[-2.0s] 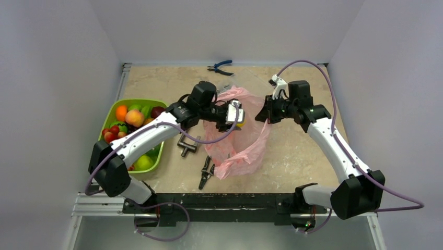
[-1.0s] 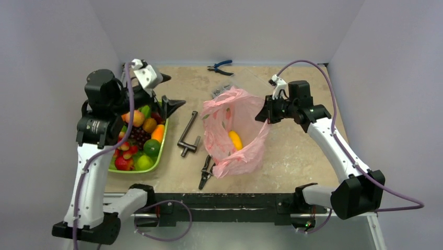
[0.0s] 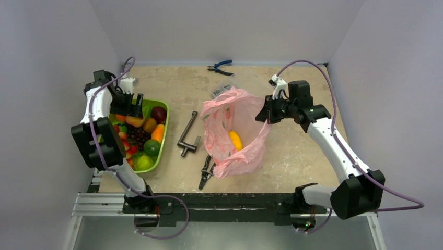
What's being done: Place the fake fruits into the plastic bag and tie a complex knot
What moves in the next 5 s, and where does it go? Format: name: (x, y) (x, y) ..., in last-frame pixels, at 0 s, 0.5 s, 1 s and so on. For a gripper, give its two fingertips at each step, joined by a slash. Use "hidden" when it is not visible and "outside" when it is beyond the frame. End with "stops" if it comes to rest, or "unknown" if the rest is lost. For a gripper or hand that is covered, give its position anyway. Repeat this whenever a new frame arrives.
orange fake peach: (135, 119) (135, 119) (154, 114) (209, 129) (234, 131) (240, 133) (241, 141) (242, 148) stops
brown fake kiwi: (150, 125) (150, 125) (150, 125) hidden hidden (150, 125) (150, 125) (150, 125) (149, 125) (149, 125) (159, 124)
robot's left gripper: (127, 115)/(143, 118) (129, 119)/(142, 120) (139, 94)/(152, 104) (211, 135)/(206, 156) (238, 121)/(233, 138) (242, 120)/(234, 140) (240, 107)/(233, 132) (182, 98)/(189, 121) (141, 118)/(155, 123) (143, 126)/(155, 129) (153, 111)/(161, 118)

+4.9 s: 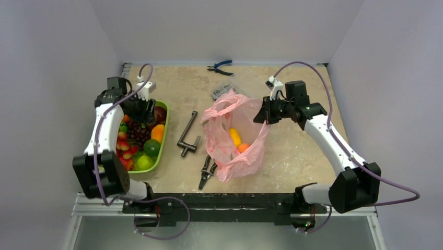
pink plastic bag: (235, 135) (235, 135) (236, 134) (235, 134) (235, 134) (235, 135) (238, 139) (244, 144) (245, 147) (242, 148) (231, 147)
long yellow fake fruit: (235, 137) (235, 137) hidden hidden (233, 136) (234, 137) (231, 140) (231, 140) (229, 141) hidden (241, 155)
orange fake peach: (243, 148) (243, 148) (243, 148) (242, 147) (242, 148) (242, 149) (241, 156) (244, 158) (243, 157) (242, 160) (237, 164)
brown fake kiwi: (147, 120) (199, 135) hidden hidden (242, 135) (242, 135) (241, 140) (240, 141) (238, 142) (240, 145) hidden
robot's left gripper: (147, 118)/(156, 121) (210, 131)/(208, 146) (242, 121)/(239, 133) (246, 105)/(243, 130) (208, 94)/(216, 123) (219, 104)/(220, 115) (220, 78)/(220, 79) (233, 94)/(233, 94) (240, 89)/(239, 90) (231, 74)/(231, 75) (228, 78)/(228, 79)
robot's right gripper: (254, 120)/(255, 120) (254, 120)/(255, 120) (254, 120)/(255, 120) (253, 120)/(254, 120) (252, 120)/(253, 119) (252, 121)/(252, 121) (241, 131)/(249, 127) (237, 115)/(245, 93) (209, 110)/(213, 94) (225, 111)/(226, 110) (236, 113)/(237, 112)

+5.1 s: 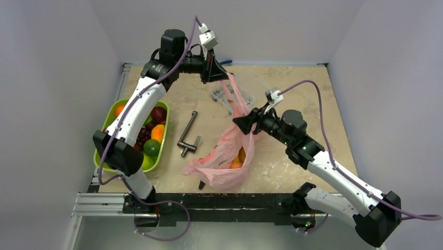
pink plastic bag: (228, 147) (231, 145) (231, 141) (230, 137) (229, 135) (228, 130) (227, 125) (232, 124) (241, 127) stops
long yellow fake fruit: (241, 155) (239, 153) (238, 149) (236, 146) hidden hidden hidden hidden hidden hidden hidden
brown fake kiwi: hidden (245, 158) (244, 153) (242, 148) hidden hidden hidden hidden hidden hidden hidden
robot's left gripper: (229, 75)/(230, 76) (233, 72)/(233, 73) (240, 72)/(240, 73) (246, 70)/(246, 71) (215, 71)/(219, 94) (202, 121)/(200, 141) (204, 91)/(204, 92) (209, 109)/(209, 110) (208, 108)/(208, 109) (210, 102)/(210, 103) (215, 111)/(215, 112)
robot's right gripper: (233, 118)/(242, 114) (239, 103)/(253, 87) (220, 113)/(226, 96) (224, 111)/(224, 110) (233, 113)/(234, 113) (235, 112)/(236, 112) (240, 116)/(241, 115) (247, 118)/(247, 117) (244, 100)/(260, 88) (222, 118)/(231, 96) (211, 127)/(215, 119)

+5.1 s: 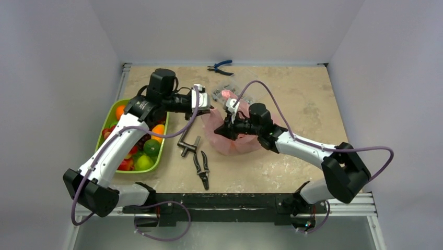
pink plastic bag: (239, 128) (245, 131) (245, 131) (244, 130) (244, 130) (246, 132) stops
robot's left gripper: (213, 108)/(213, 111) (204, 102)/(206, 120) (219, 114)/(219, 114) (218, 114)/(218, 115) (221, 104)/(221, 105) (202, 101)/(209, 117) (217, 131)/(217, 133) (231, 122)/(231, 123) (209, 110)/(214, 124) (203, 112)/(207, 130) (218, 117)/(221, 136)
robot's right gripper: (214, 131)/(215, 130) (220, 135)/(220, 134) (220, 135)/(220, 134) (218, 140)/(223, 121) (212, 130)/(213, 126) (216, 135)/(216, 134) (215, 137)/(216, 133) (213, 135)/(214, 131) (215, 139)/(216, 133) (218, 141)/(221, 121) (224, 143)/(228, 121)

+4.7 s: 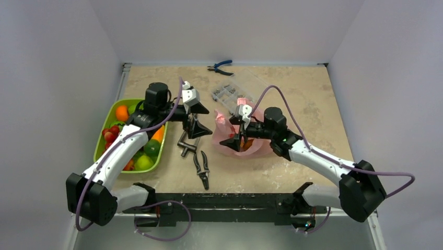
orange fake peach: (244, 144) (242, 143) (240, 142) (238, 142) (238, 141) (237, 141) (236, 141) stops
robot's left gripper: (209, 112)/(212, 132) (222, 118)/(223, 137) (225, 129)/(225, 129) (223, 127)/(223, 127) (224, 126)/(224, 126) (222, 125)/(222, 126) (220, 125)/(220, 129) (221, 125)/(220, 129) (202, 100)/(205, 115) (206, 82)/(208, 102) (220, 96)/(217, 112)
robot's right gripper: (220, 142)/(224, 123) (224, 141)/(228, 117) (239, 122)/(247, 94) (256, 134)/(264, 111) (247, 131)/(254, 110) (243, 130)/(250, 110) (242, 135)/(249, 116) (240, 136)/(245, 118) (244, 121)/(245, 120) stops

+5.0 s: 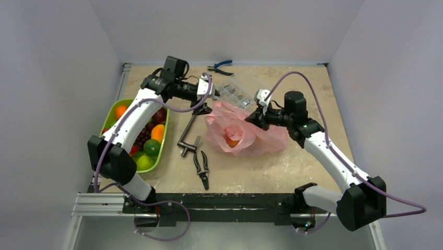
robot's left gripper: (220, 96)/(217, 112) (221, 102)/(221, 103) (223, 96)/(223, 97) (185, 87)/(188, 107) (208, 102)/(205, 125) (222, 125)/(221, 127) (233, 124)/(234, 125) (237, 121)/(238, 122) (239, 124)/(239, 126) (208, 103)/(211, 117) (220, 99)/(219, 117)
robot's right gripper: (246, 119)/(246, 118) (241, 129)/(247, 112) (241, 127)/(244, 117) (244, 124)/(244, 124) (244, 127)/(244, 127) (244, 128)/(244, 127) (241, 130)/(243, 120) (238, 131)/(242, 116) (240, 127)/(240, 125) stops

